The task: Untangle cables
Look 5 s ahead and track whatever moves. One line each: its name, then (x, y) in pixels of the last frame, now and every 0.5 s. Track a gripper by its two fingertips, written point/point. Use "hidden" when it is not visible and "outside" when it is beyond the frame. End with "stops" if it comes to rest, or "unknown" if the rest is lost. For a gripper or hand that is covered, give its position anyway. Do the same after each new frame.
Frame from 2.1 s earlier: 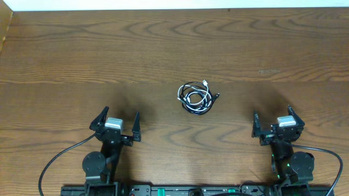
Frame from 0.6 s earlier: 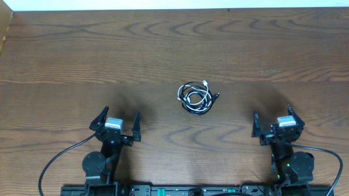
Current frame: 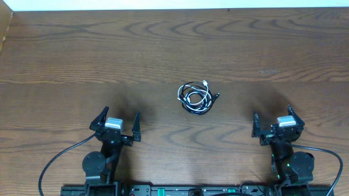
robot's left gripper: (110, 109)/(138, 115) (110, 109)/(138, 115) (110, 109)/(138, 115) (110, 106)/(137, 109) (111, 107)/(137, 108) (118, 126)/(142, 124) (116, 117)/(140, 115) (110, 103)/(135, 100) (126, 99)/(150, 100) (137, 98)/(161, 102) (137, 98)/(161, 103)

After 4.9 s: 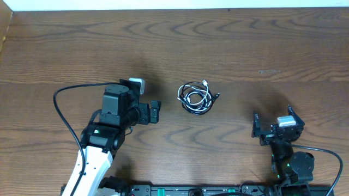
white cable: (195, 97) (195, 97) (195, 97) (195, 97) (195, 97) (195, 97) (195, 97) (195, 97) (197, 98) (207, 106) (216, 113)
black cable: (198, 99) (198, 99) (198, 99) (198, 99) (198, 99) (198, 99) (198, 99) (198, 99) (198, 100) (207, 106) (215, 113)
robot's left gripper: (137, 98)/(161, 103) (137, 98)/(161, 103) (135, 108)/(159, 111) (137, 103)/(161, 103) (153, 90)/(176, 90) (168, 81)/(190, 88) (179, 83)/(198, 94) (182, 84)/(198, 93) (185, 90)/(193, 95) (195, 95)/(196, 95) (211, 103)/(211, 103)
robot's right gripper: (255, 112)/(286, 107) (255, 112)/(286, 107) (255, 112)/(286, 107) (255, 111)/(287, 106) (256, 112)/(287, 109) (249, 106)/(277, 101) (241, 109)/(268, 102) (235, 112)/(259, 103) (235, 113)/(259, 103) (234, 115)/(258, 106) (229, 114)/(251, 111)

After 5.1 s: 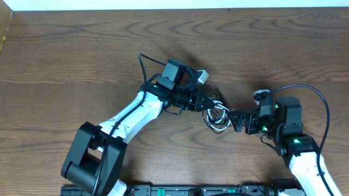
white cable: (218, 115) (226, 120) (226, 120) (225, 120) (227, 120) (230, 122) (231, 122) (232, 122) (228, 117) (223, 111) (222, 109)
black cable: (216, 114) (225, 121) (224, 121) (224, 121) (225, 121) (227, 122) (228, 122) (228, 122) (224, 119) (219, 113) (219, 113)
robot's left gripper: (213, 106)/(214, 106) (230, 111)/(230, 112) (215, 107)/(216, 107) (189, 98)/(194, 98) (211, 121)/(219, 125) (216, 118)/(228, 128) (218, 116)/(231, 126) (221, 116)/(233, 126) (224, 119)/(228, 121) (222, 103)/(223, 103) (226, 112)/(226, 113)
robot's right gripper: (229, 113)/(250, 111) (230, 116)/(243, 117) (249, 125)/(258, 128) (242, 112)/(243, 112) (231, 110)/(235, 110) (233, 109)/(240, 110) (243, 107)/(251, 109) (243, 109)/(252, 111) (243, 109)/(252, 111) (234, 109)/(242, 109) (227, 99)/(233, 93)

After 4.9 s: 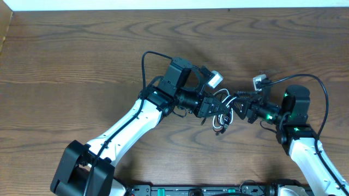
white cable: (223, 109) (216, 106) (212, 106) (214, 108) (216, 109) (218, 111) (220, 112) (219, 115) (225, 104) (230, 99) (226, 102)
black cable: (220, 113) (214, 111) (209, 111) (211, 112) (213, 113) (215, 114) (216, 116) (217, 117) (222, 105) (225, 103) (224, 104)
robot's left gripper: (226, 111)/(226, 111) (217, 105)/(217, 106) (209, 105)/(209, 106) (210, 107)/(210, 107) (219, 113)/(219, 113) (226, 121)/(226, 122) (228, 121)/(228, 121) (223, 112)/(225, 114) (193, 109)/(194, 109) (188, 98)/(198, 100) (198, 93)/(209, 98)
robot's right gripper: (227, 99)/(234, 95) (225, 101)/(230, 94) (224, 100)/(232, 86) (225, 97)/(233, 82) (226, 95)/(234, 85) (219, 101)/(226, 89) (224, 98)/(224, 98) (234, 103)/(234, 103) (246, 90)/(246, 90) (237, 86)/(237, 86) (241, 106)/(247, 106)

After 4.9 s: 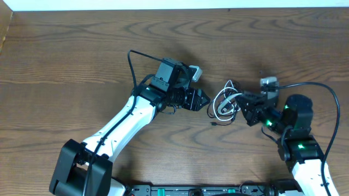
white cable: (226, 102) (226, 103) (227, 103) (232, 103) (237, 107) (225, 105) (210, 102) (207, 102) (206, 102) (206, 102) (212, 99)
black cable: (224, 105) (226, 103) (226, 103) (229, 109) (232, 113) (204, 102) (194, 98) (195, 99) (194, 100) stops
robot's left gripper: (198, 96)/(209, 100) (203, 90)/(215, 94) (221, 104)/(225, 107) (232, 105)/(232, 105) (227, 103)/(227, 103) (169, 91)/(169, 91) (158, 86)/(159, 86) (191, 105)/(192, 105) (176, 108)/(177, 108) (173, 108)/(173, 108) (158, 105)/(159, 105)
robot's right gripper: (237, 98)/(242, 97) (253, 116)/(266, 117) (249, 111)/(264, 112) (241, 104)/(255, 103) (242, 109)/(243, 109) (258, 113)/(258, 113) (229, 100)/(239, 98) (210, 105)/(220, 100) (199, 95)/(208, 95) (198, 89)/(199, 89) (209, 87)/(209, 87)

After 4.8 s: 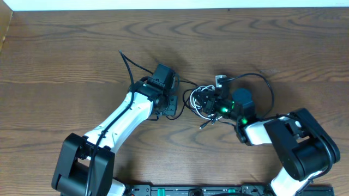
white cable: (206, 101) (221, 96) (228, 95) (222, 102) (215, 108) (214, 107) (214, 106) (207, 105) (213, 111) (216, 110) (215, 106)
black cable: (193, 100) (190, 96) (189, 89) (192, 85) (195, 92) (196, 93) (196, 92) (198, 96) (203, 103) stops
robot's left gripper: (169, 107)/(170, 107) (123, 103)/(124, 103) (99, 98)/(99, 97) (156, 89)/(165, 87) (191, 94)/(201, 96) (197, 98)/(208, 101) (208, 105)/(216, 109) (176, 99)/(177, 99) (120, 75)/(121, 75) (125, 79)/(131, 76) (176, 94)/(185, 94)
robot's right gripper: (195, 94)/(195, 94) (250, 78)/(250, 78) (268, 87)/(268, 87) (231, 102)/(231, 102) (220, 104)/(220, 104) (222, 100)/(222, 100) (220, 99)/(220, 99) (263, 116)/(263, 116) (293, 116)/(293, 116) (255, 87)/(255, 87) (249, 99)/(262, 99)

